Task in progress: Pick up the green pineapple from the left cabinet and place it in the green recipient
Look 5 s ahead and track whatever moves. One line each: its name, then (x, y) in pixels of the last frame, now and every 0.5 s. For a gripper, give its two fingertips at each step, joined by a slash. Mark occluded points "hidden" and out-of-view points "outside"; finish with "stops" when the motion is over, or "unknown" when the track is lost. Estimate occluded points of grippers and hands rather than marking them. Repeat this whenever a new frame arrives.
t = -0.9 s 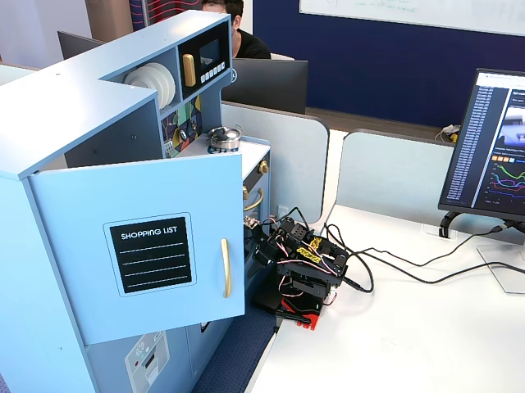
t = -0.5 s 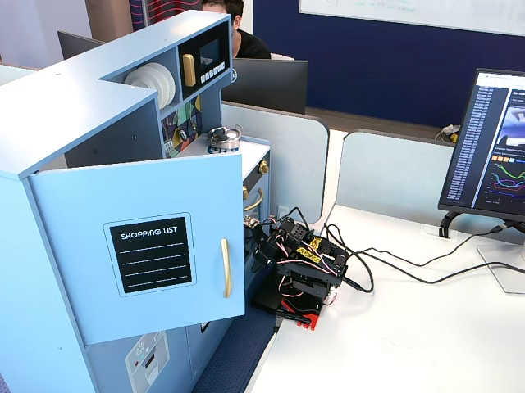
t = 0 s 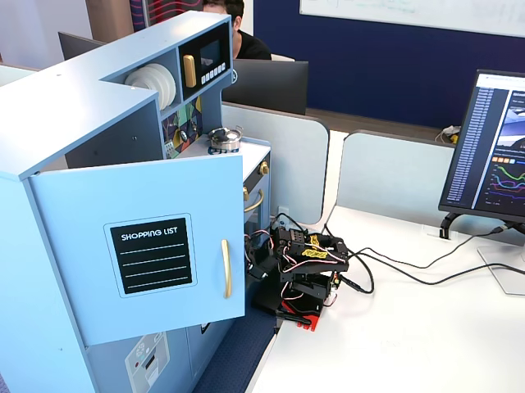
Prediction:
green toy pineapple: hidden hidden hidden hidden hidden hidden hidden hidden (194, 159) (177, 148) hidden
black robot gripper: (220, 281)/(219, 287) (205, 257)/(205, 264) (185, 255)/(187, 272) (170, 254)/(173, 275) (162, 254)/(164, 272) (153, 254)/(156, 268) (171, 241)/(172, 255) (199, 219)/(198, 233) (197, 173)/(193, 184) (177, 153)/(172, 162) (171, 151)/(165, 169)

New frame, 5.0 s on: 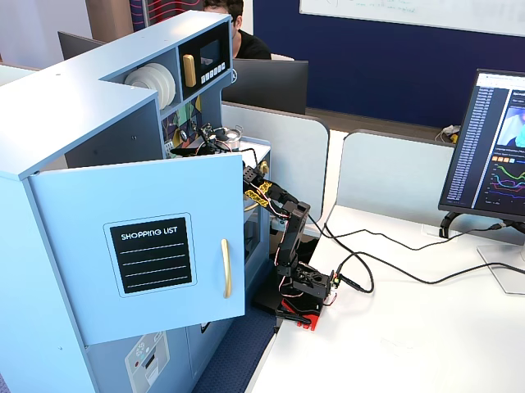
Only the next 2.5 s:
black robot gripper: (171, 151)/(165, 169) (190, 166)/(185, 182) (220, 239)/(217, 247) (223, 275)/(221, 280) (227, 280)/(225, 284) (229, 281)/(227, 286)

